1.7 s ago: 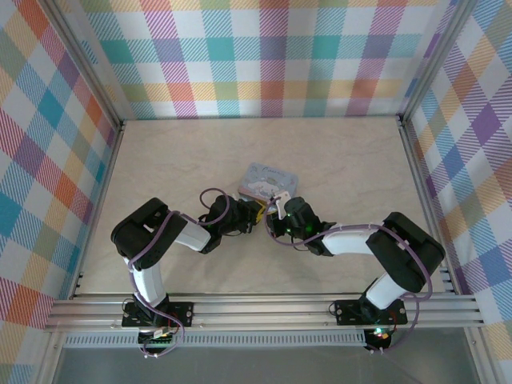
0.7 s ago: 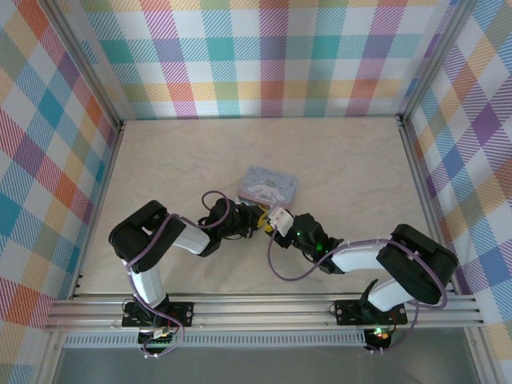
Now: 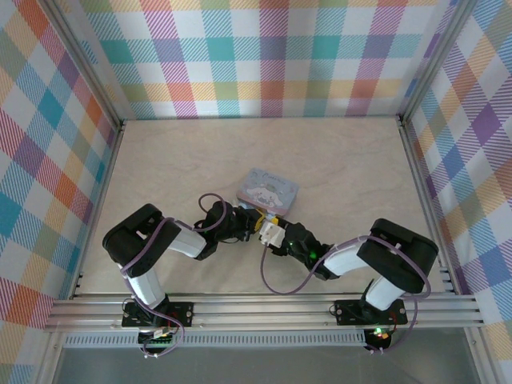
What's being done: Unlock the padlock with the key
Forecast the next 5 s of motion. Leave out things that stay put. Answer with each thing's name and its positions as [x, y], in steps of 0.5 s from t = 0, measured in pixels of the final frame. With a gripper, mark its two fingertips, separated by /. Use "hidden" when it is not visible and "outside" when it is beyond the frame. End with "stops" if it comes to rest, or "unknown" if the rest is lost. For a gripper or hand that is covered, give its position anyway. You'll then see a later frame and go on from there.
light blue cartoon tin box: [267, 193] [267, 193] [267, 194] [267, 194] [267, 193] [268, 191] [271, 187] [275, 185] stops
small blue padlock: [266, 218] hidden hidden hidden hidden [265, 216] [268, 213] [274, 210] [278, 208] stops
robot's left gripper: [263, 219]/[264, 217] [263, 219]/[264, 217] [262, 218]/[263, 217] [262, 218]/[262, 216] [262, 218]/[262, 216] [261, 220]/[263, 215] [254, 223]/[259, 210] [229, 213]/[237, 196] [230, 197]/[242, 183] [242, 183]/[258, 174] [244, 183]/[260, 176]
robot's right gripper: [265, 233]/[271, 222] [261, 230]/[265, 221] [262, 223]/[264, 220] [264, 220]/[264, 220] [264, 220]/[264, 220] [266, 219]/[266, 219] [271, 218]/[271, 218] [276, 215]/[276, 215] [281, 212]/[281, 212] stops

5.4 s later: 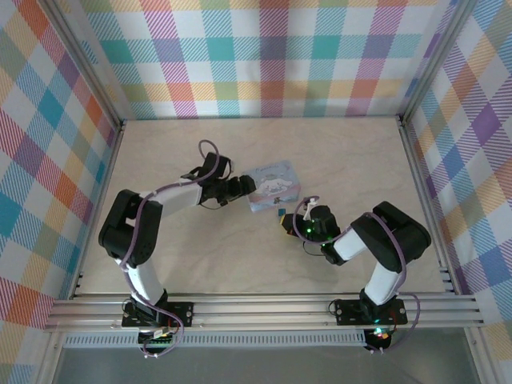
light blue cartoon tin box: [272, 186] [262, 194] stops
small blue padlock: [282, 212] [276, 219] [273, 222] [273, 222] [273, 222] [272, 221] [270, 221] stops
small silver key: [282, 218] [277, 226] [273, 229] [273, 228] [273, 228] [271, 228] [269, 227] [266, 226] [267, 225] stops
robot's left gripper: [236, 197]/[252, 189] [228, 208]/[245, 200] [219, 209]/[237, 201] [238, 194]/[255, 185] [249, 199]/[265, 191] stops
robot's right gripper: [283, 218]/[284, 218] [283, 220]/[289, 222] [279, 212]/[288, 212] [276, 217]/[282, 218] [274, 217]/[278, 217] [271, 215]/[275, 216] [270, 216]/[273, 216] [269, 212]/[270, 213] [270, 212]/[270, 212] [274, 210]/[274, 210] [275, 209]/[275, 209]

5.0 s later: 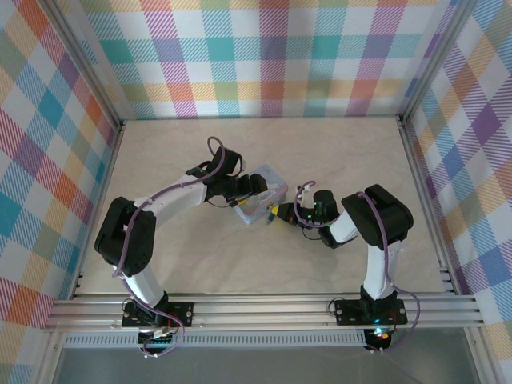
small blue padlock: [271, 217] [273, 215] [276, 210] [282, 206] [289, 211] [295, 227] [301, 243] stops
small silver key: [268, 222] [269, 220] [272, 215] [279, 211] [286, 217] [293, 234] [299, 250] stops
robot's left gripper: [248, 199]/[265, 191] [249, 199]/[265, 191] [249, 199]/[265, 191] [247, 197]/[264, 189] [224, 188]/[242, 182] [193, 200]/[213, 195] [187, 200]/[207, 195] [189, 201]/[209, 196] [189, 201]/[210, 196] [186, 193]/[209, 187] [172, 176]/[203, 170]
robot's right gripper: [275, 209]/[275, 209] [276, 207]/[276, 207] [281, 201]/[281, 201] [287, 196]/[287, 197] [296, 199]/[296, 199] [304, 221]/[304, 221] [303, 238]/[303, 239] [301, 238]/[301, 238] [298, 237]/[300, 238] [302, 221]/[310, 222] [326, 188]/[352, 191]

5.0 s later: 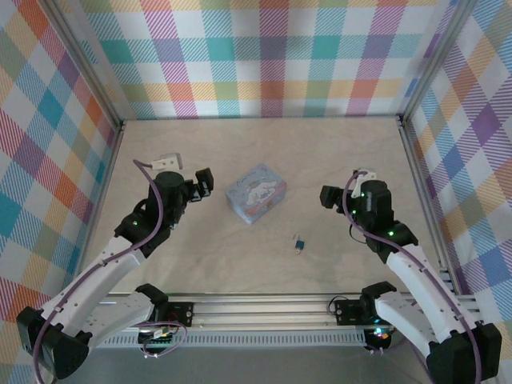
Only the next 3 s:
robot's left gripper: [171, 176]/[203, 170] [160, 175]/[192, 169] [156, 187]/[187, 181] [152, 197]/[181, 190] [155, 196]/[183, 190] [152, 196]/[180, 190] [157, 191]/[184, 186]
robot's right gripper: [327, 188]/[353, 191] [343, 192]/[372, 197] [339, 190]/[367, 191] [339, 181]/[366, 181] stops

